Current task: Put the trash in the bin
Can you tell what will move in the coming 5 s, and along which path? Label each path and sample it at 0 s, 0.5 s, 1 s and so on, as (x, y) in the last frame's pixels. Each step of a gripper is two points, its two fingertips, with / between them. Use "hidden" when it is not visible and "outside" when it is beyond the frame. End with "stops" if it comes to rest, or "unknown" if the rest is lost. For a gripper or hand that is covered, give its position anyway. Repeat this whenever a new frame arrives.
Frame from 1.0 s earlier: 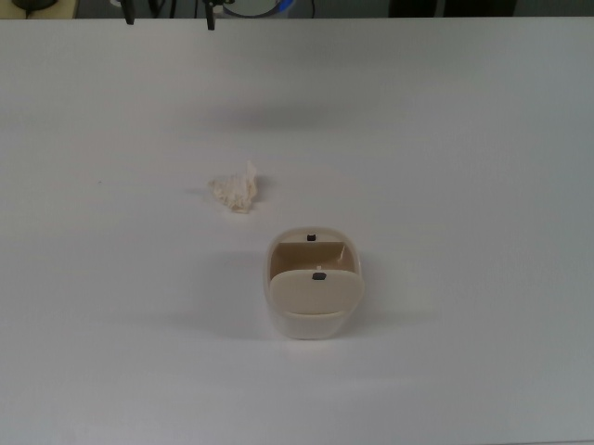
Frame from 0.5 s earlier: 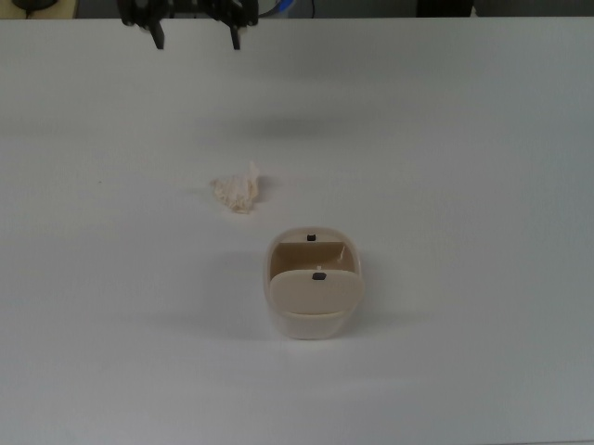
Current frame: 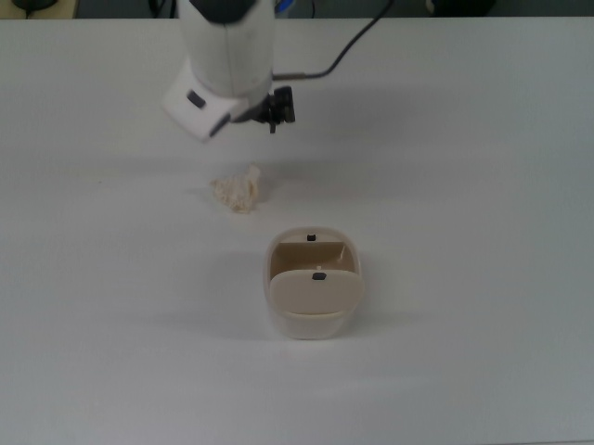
crumpled white tissue: (237, 191) (237, 191) (237, 191) (238, 192) (243, 191) (281, 248) hidden hidden hidden hidden hidden
gripper: (211, 129)/(271, 127) (232, 173)/(283, 169) (247, 178)/(268, 176) (253, 172)/(254, 172) (261, 168)/(262, 168) (300, 230)/(304, 229) (311, 252)/(345, 246) (217, 169)/(285, 166) (177, 90)/(248, 95) (166, 58)/(239, 64) (153, 22)/(226, 30)

